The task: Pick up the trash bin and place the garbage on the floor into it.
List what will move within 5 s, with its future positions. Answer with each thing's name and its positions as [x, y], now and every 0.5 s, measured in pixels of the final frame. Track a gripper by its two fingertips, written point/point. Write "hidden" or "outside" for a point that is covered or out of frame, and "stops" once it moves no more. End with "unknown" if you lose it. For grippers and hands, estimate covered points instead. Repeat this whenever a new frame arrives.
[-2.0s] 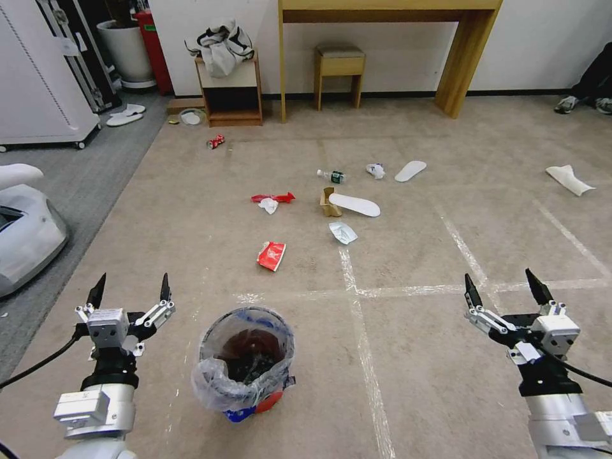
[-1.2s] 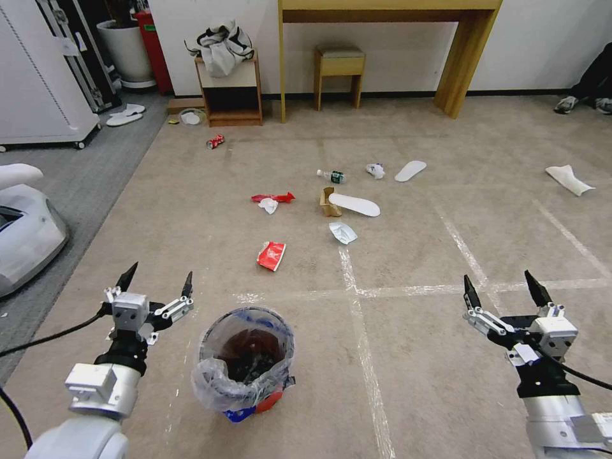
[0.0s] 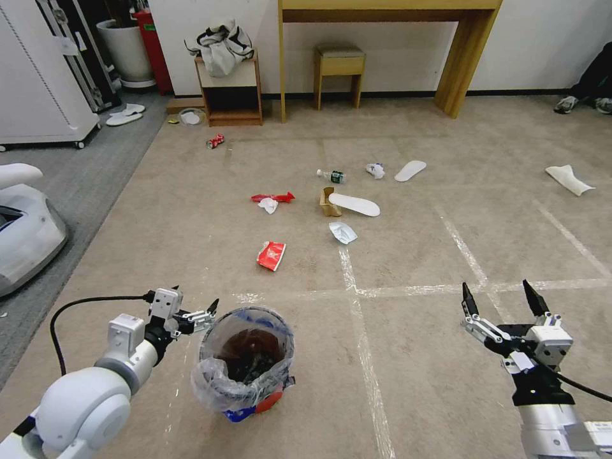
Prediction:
trash bin with plastic liner: [246, 363] [246, 363] [246, 363] [246, 363] [246, 363] [246, 363] [246, 363] [246, 363] [254, 363] [256, 359] [255, 356]
robot's left gripper: [176, 290]/[218, 302] [173, 312]/[214, 322] [188, 326]/[227, 337] [186, 329]/[225, 336] [183, 332]/[221, 336] [184, 335]/[222, 339] [193, 333]/[229, 336] [209, 335]/[229, 337] [222, 339]/[224, 339] [222, 340]/[223, 340] [220, 335]/[221, 335]
robot's right gripper: [527, 284]/[466, 285] [528, 286]/[466, 287] [528, 290]/[468, 290] [522, 293]/[463, 292] [518, 296]/[461, 296] [516, 294]/[460, 294] [513, 294]/[459, 295] [512, 295]/[458, 294] [511, 296]/[458, 296] [510, 296]/[457, 296] [515, 293]/[461, 293]

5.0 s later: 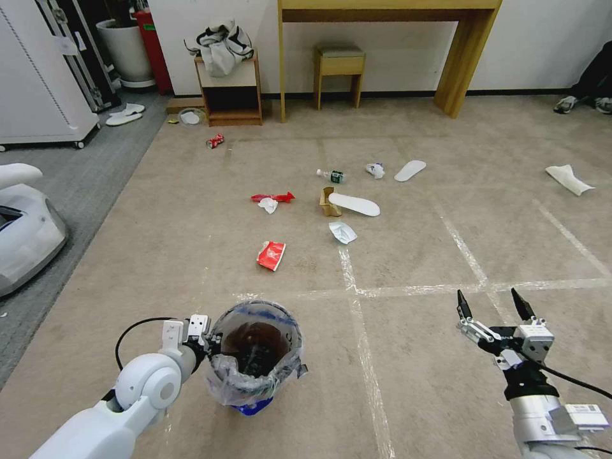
trash bin with plastic liner: [255, 356] [264, 352] [273, 348] [286, 345] [281, 339] [272, 336] [269, 336] [266, 336] [258, 336] [250, 335] [242, 342]
robot's left gripper: [220, 335]/[221, 335] [226, 325]/[226, 325] [238, 317]/[238, 317] [250, 309]/[251, 310] [244, 303]/[244, 303] [229, 305]/[229, 305] [226, 306]/[227, 306] [226, 306]/[227, 306] [220, 308]/[221, 308] [210, 309]/[210, 309] [196, 319]/[197, 319]
robot's right gripper: [515, 293]/[461, 293] [517, 290]/[462, 291] [518, 292]/[463, 293] [513, 298]/[458, 301] [507, 300]/[452, 303] [498, 298]/[444, 303] [495, 299]/[442, 305] [491, 300]/[439, 307] [488, 300]/[436, 308] [474, 292]/[424, 301] [455, 287]/[409, 298]

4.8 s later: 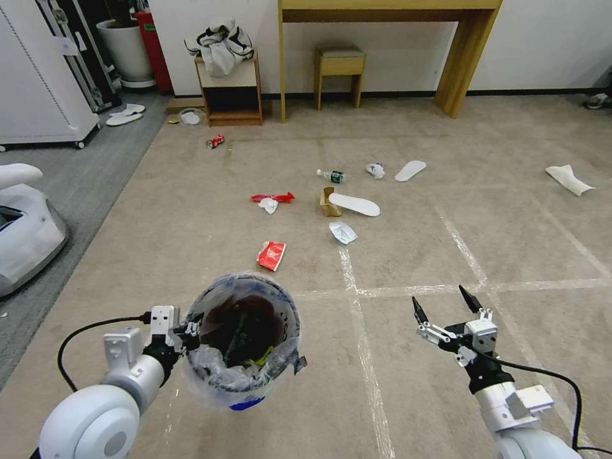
trash bin with plastic liner: [242, 341] [242, 343] [242, 343] [241, 341] [239, 339] [238, 337] [237, 335] [236, 334] stops
red and white paper carton: [272, 255] [272, 255] [278, 255] [288, 253] [288, 258] [290, 268] [291, 278] [296, 282] [302, 282] [309, 282] [310, 310]
robot's right gripper: [461, 288]/[414, 298] [454, 289]/[408, 300] [453, 290]/[407, 300] [452, 291]/[406, 301] [448, 291]/[404, 303] stops

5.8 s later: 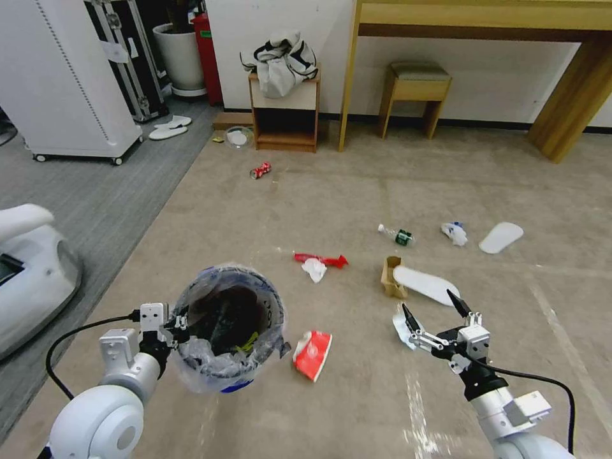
trash bin with plastic liner: [229, 329] [226, 327] [222, 324] [212, 321] [213, 320] [216, 320] [219, 321] [218, 319] [217, 319] stops
robot's left gripper: [185, 307]/[186, 307] [185, 306]/[186, 306] [174, 304]/[175, 304] [169, 305]/[169, 305] [169, 301]/[170, 301] [174, 303]/[175, 303] stops
robot's right gripper: [450, 293]/[405, 306] [450, 296]/[405, 310] [435, 311]/[394, 324] [416, 308]/[379, 320] [390, 310]/[358, 320] [387, 322]/[357, 331] [373, 344]/[344, 354] [346, 348]/[319, 357] [336, 345]/[309, 352] [340, 359]/[313, 358] [346, 362]/[319, 355]

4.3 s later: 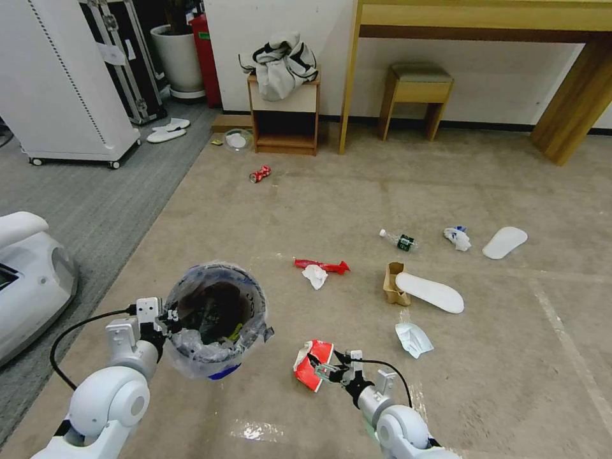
trash bin with plastic liner: [216, 320] [216, 323] [218, 326] [217, 326] [212, 323] [206, 316] [202, 310] [204, 312] [204, 314] stops
robot's left gripper: [175, 303]/[176, 303] [175, 304]/[176, 304] [177, 307]/[178, 307] [177, 309]/[177, 309] [172, 306]/[172, 306] [165, 298]/[165, 298] [160, 294]/[160, 294] [162, 295]/[162, 295] [163, 297]/[163, 297] [165, 300]/[165, 299] [165, 302]/[166, 302]
robot's right gripper: [336, 352]/[310, 353] [344, 362]/[317, 356] [335, 363]/[308, 352] [318, 366]/[292, 352] [322, 359]/[298, 343] [325, 359]/[300, 344] [325, 365]/[301, 349] [328, 361]/[305, 345] [326, 366]/[302, 350] [328, 365]/[304, 350] [325, 365]/[308, 354]

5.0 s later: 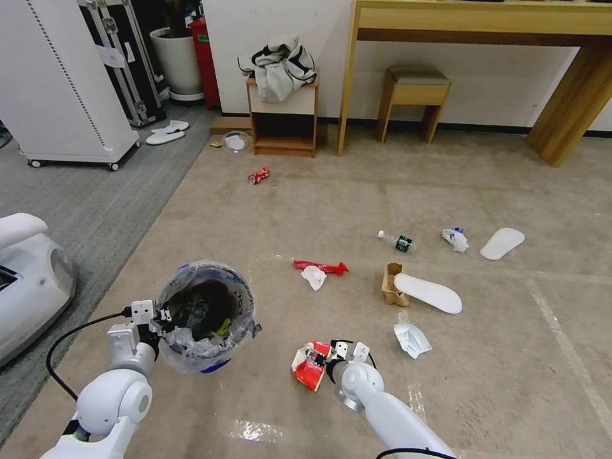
trash bin with plastic liner: [207, 317] [208, 317] [208, 318] [212, 318] [220, 317] [236, 319] [245, 322] [252, 325] [255, 324] [258, 324] [261, 323]
red and white paper carton: [312, 364] [312, 363] [313, 366] [312, 364] [315, 354] [334, 334] [338, 297] [335, 268] [305, 268] [264, 294] [260, 314]
robot's left gripper: [165, 302]/[166, 302] [166, 302]/[166, 302] [167, 303]/[167, 303] [170, 303]/[171, 303] [179, 299]/[180, 299] [198, 298]/[198, 298] [212, 300]/[213, 300] [216, 302]/[217, 302] [219, 301]/[219, 301] stops
robot's right gripper: [325, 365]/[308, 354] [322, 364]/[317, 361] [320, 364]/[320, 364] [319, 355]/[319, 355] [321, 345]/[320, 345] [346, 330]/[346, 330] [358, 294]/[358, 294] [359, 261]/[358, 261] [326, 264]/[326, 264] [285, 287]/[285, 287] [279, 309]/[279, 309]

